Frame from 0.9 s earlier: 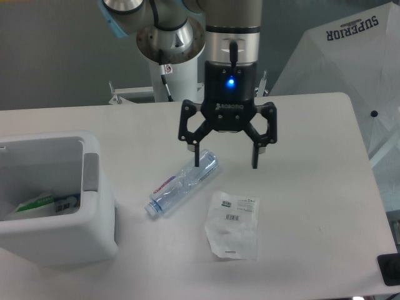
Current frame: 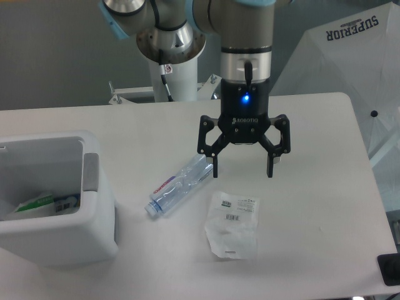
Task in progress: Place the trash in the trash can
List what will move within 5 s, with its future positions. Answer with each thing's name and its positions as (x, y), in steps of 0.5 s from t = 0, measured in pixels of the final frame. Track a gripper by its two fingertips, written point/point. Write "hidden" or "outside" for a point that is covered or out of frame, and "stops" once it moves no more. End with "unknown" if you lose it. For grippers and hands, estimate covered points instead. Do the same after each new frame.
clear plastic bottle: (184, 183) (184, 183) (184, 183) (184, 183) (184, 183) (184, 183) (184, 183) (183, 183) (182, 183) (185, 182) (209, 183)
gripper: (267, 176)/(217, 177) (254, 188)/(210, 184) (223, 179)/(190, 163) (192, 187)/(164, 168) (185, 203)/(159, 183) (181, 204)/(156, 183) (179, 207)/(155, 187) (177, 206)/(156, 189) (175, 205)/(158, 190) (177, 205)/(160, 191) (210, 206)/(186, 194)

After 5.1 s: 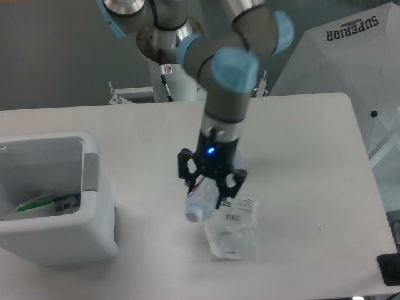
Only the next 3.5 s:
clear plastic bottle: (215, 184) (221, 172) (144, 159) (96, 167) (55, 182) (15, 196) (61, 202) (61, 202)
gripper: (219, 204)/(193, 193) (236, 200)/(200, 193) (161, 179)/(120, 170) (74, 171)/(30, 156) (6, 192)/outside (10, 199)/outside (106, 199)/(51, 183) (221, 185)/(165, 177)

